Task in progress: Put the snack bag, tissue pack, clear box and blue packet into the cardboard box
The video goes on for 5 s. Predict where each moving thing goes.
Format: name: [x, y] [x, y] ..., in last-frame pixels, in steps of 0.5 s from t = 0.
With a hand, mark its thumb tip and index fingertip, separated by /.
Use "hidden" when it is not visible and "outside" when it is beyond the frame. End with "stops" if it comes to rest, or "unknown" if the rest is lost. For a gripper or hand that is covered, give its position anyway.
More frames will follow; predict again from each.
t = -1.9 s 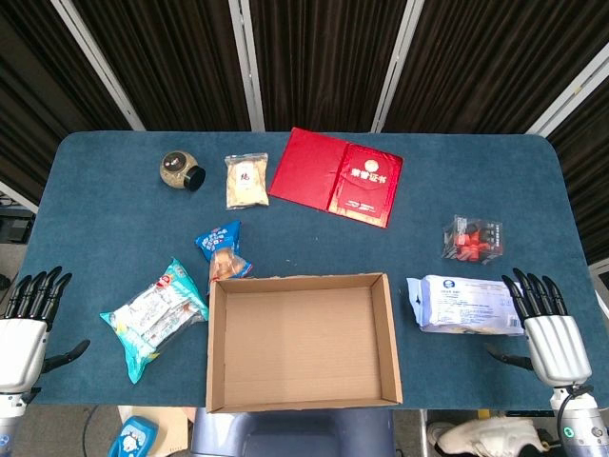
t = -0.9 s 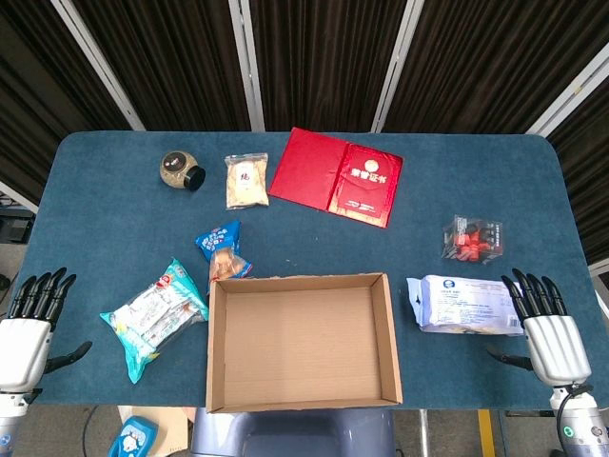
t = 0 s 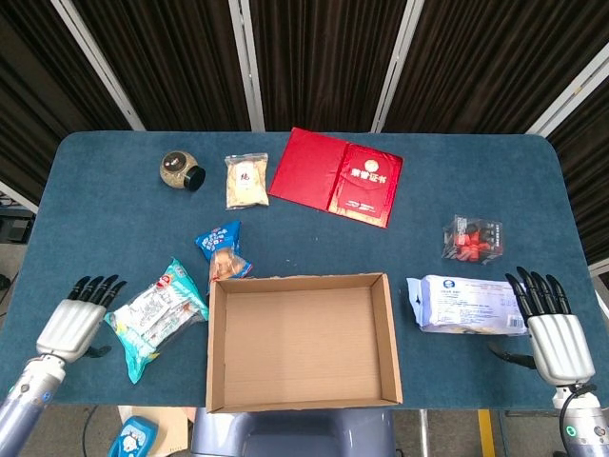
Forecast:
teal snack bag: [155, 317] [159, 313] [161, 302] [145, 270] [166, 257] [279, 314] [257, 318] [244, 320] stops
left robot hand: [110, 348]/[126, 282] [138, 339]/[155, 282] [152, 325]/[167, 279] [130, 299]/[135, 263] [167, 272]/[160, 247] [280, 328]/[297, 282] [223, 318]/[235, 256] [178, 313]/[184, 240] [137, 328]/[140, 257] [108, 337]/[103, 267] [110, 337]/[105, 266]
right robot hand: [488, 344]/[506, 274] [489, 342]/[509, 272] [490, 341]/[511, 272] [490, 343]/[509, 272] [488, 341]/[509, 271] [491, 340]/[513, 270] [490, 342]/[509, 272] [488, 345]/[505, 274] [484, 354]/[496, 281] [475, 346]/[479, 276] [480, 331]/[487, 272]

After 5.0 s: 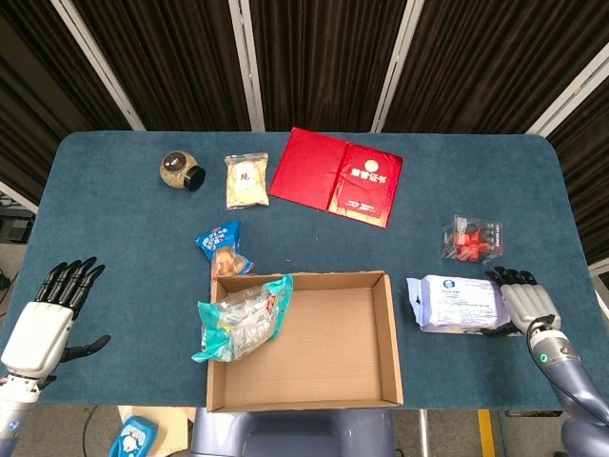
lavender tissue pack: [469, 305] [464, 287] [444, 267] [379, 339] [350, 344] [343, 331] stops
clear box with red capsules: [473, 240] [473, 240] [473, 240] [473, 240] [473, 240] [473, 240] [473, 240] [473, 240] [471, 238] [455, 225] [422, 242]
right robot hand: [480, 331]/[487, 272] [476, 308]/[491, 264] [462, 298]/[474, 241] [416, 356]/[407, 292] [408, 339]/[397, 265] [455, 278]/[459, 205] [479, 253]/[490, 192] [476, 257]/[485, 204] [472, 256]/[482, 214] [456, 244]/[467, 205] [432, 266]/[432, 215]

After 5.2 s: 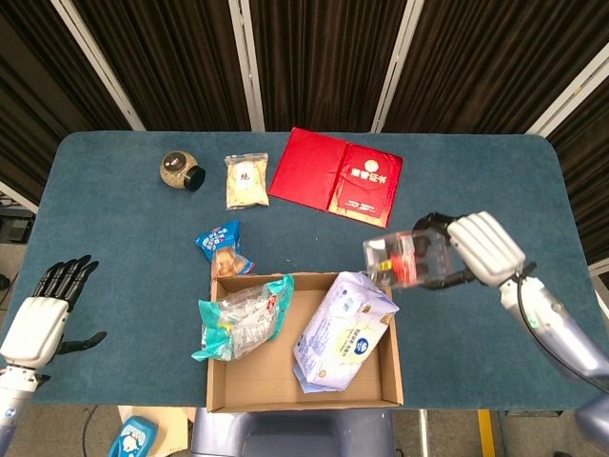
clear box with red capsules: [407, 259] [383, 352] [362, 369] stops
blue snack packet: [225, 253] [225, 253] [225, 253] [225, 253] [225, 253] [225, 253] [225, 253] [229, 252] [231, 248] [229, 244] [295, 295]
left robot hand: [106, 333]/[98, 262] [106, 333]/[98, 262] [103, 331]/[95, 260] [103, 325]/[96, 253] [117, 293]/[123, 223] [155, 264]/[186, 209] [190, 264]/[229, 220] [213, 262]/[243, 231] [218, 257]/[243, 230] [216, 254]/[243, 226] [281, 303]/[316, 273]
right robot hand: [422, 285]/[415, 228] [402, 374]/[378, 313] [393, 382]/[355, 309] [422, 328]/[404, 251] [503, 274]/[526, 199] [520, 268]/[555, 197] [523, 266]/[558, 195] [524, 266]/[560, 195] [521, 266]/[557, 194] [517, 264]/[552, 190] [527, 258]/[569, 188]

